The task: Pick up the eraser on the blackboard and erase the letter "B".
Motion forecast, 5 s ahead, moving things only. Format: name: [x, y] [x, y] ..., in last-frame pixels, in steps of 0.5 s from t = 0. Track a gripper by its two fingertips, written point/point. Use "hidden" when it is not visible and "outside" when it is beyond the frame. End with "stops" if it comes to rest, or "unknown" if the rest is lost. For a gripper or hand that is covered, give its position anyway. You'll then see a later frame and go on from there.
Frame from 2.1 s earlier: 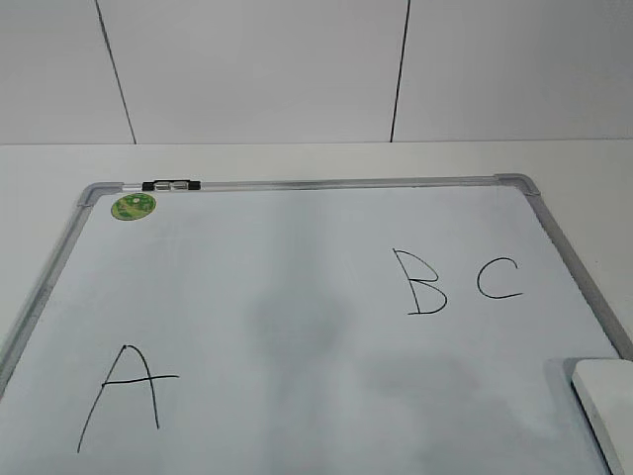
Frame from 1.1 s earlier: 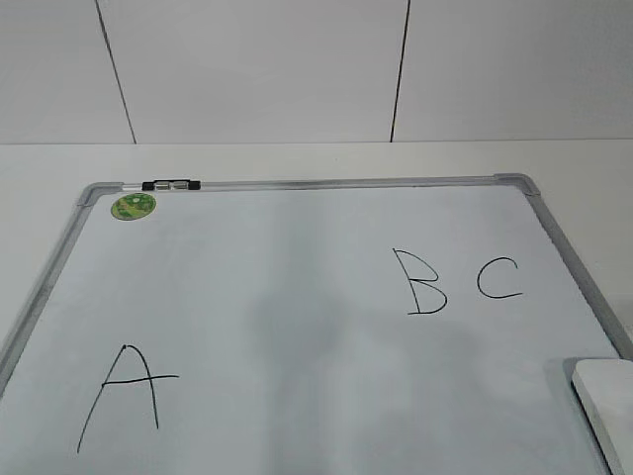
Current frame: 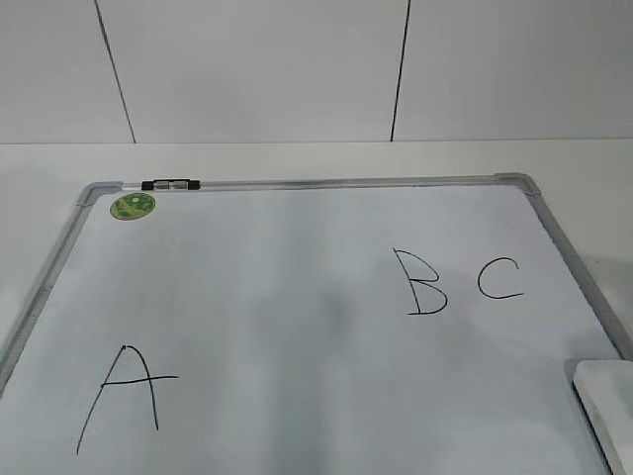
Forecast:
robot's left gripper: outside [43, 240]/[67, 241] [68, 268]/[87, 268] [76, 272]/[89, 273] [85, 273]/[86, 273] stops
robot's right gripper: outside outside outside outside outside outside outside outside [624, 437]/outside [604, 439]/outside [599, 466]/outside

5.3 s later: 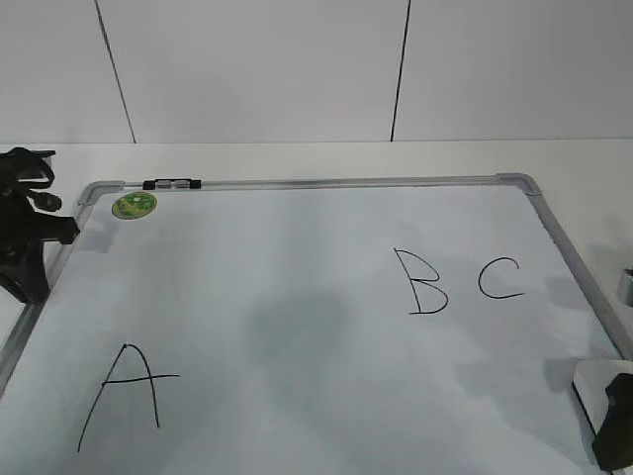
white eraser: [629, 431] [630, 431] [628, 358] [552, 273] [449, 271] [418, 275] [416, 275] [423, 268] [421, 263] [371, 277] [390, 268]
robot's right gripper: [602, 469]/outside [608, 468]/outside [604, 388]/outside [522, 288]/[578, 282] [411, 279]/[458, 267] [390, 286]/[433, 274] [388, 290]/[431, 278] [397, 281]/[442, 278] [401, 275]/[446, 274] [320, 298]/[365, 295] [354, 278]/[398, 280]

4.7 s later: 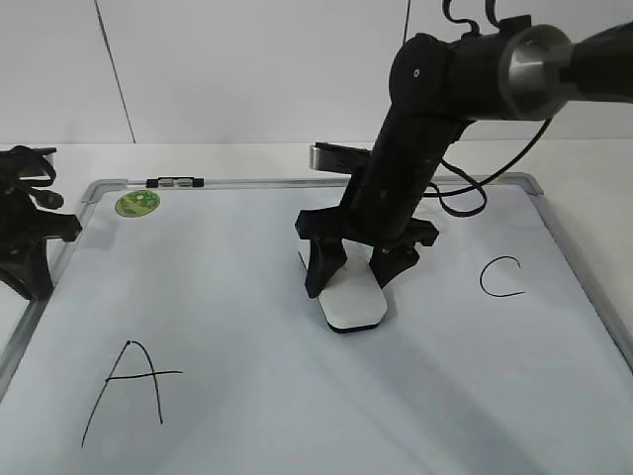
white eraser: [342, 285] [422, 255] [394, 256] [366, 256] [358, 235] [442, 163] [607, 183] [609, 253] [602, 270] [592, 273] [583, 276]
robot's right gripper: [317, 293]/[362, 293] [401, 272]/[445, 274] [405, 270]/[449, 268] [331, 301]/[375, 290] [318, 255]/[362, 242] [400, 159]/[449, 153] [603, 199]/outside [590, 266]/outside [571, 283]/[626, 288] [563, 281]/[617, 286] [553, 288]/[605, 294]

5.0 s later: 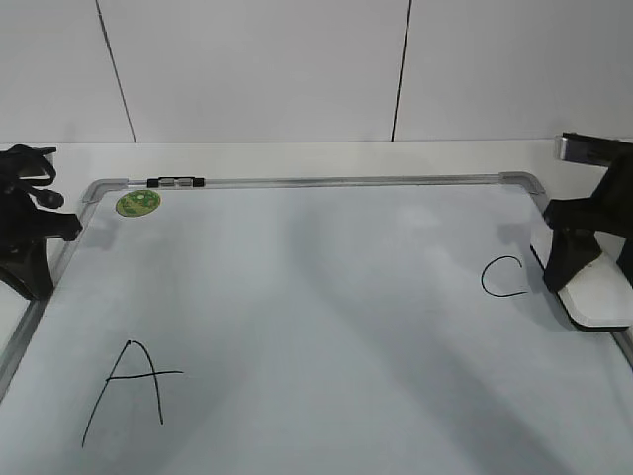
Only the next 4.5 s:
white eraser: [583, 276] [581, 271] [570, 290] stops
robot's left gripper: [91, 270]/[92, 270] [91, 270]/[92, 270] [91, 270]/[92, 270] [91, 270]/[92, 270] [76, 270]/[100, 271] [54, 256]/[85, 256] outside/[30, 181] outside outside outside
robot's right gripper: [553, 288]/[605, 294] [551, 282]/[603, 288] [545, 284]/[608, 291] [556, 229]/[620, 234] [597, 153]/outside outside outside outside stops

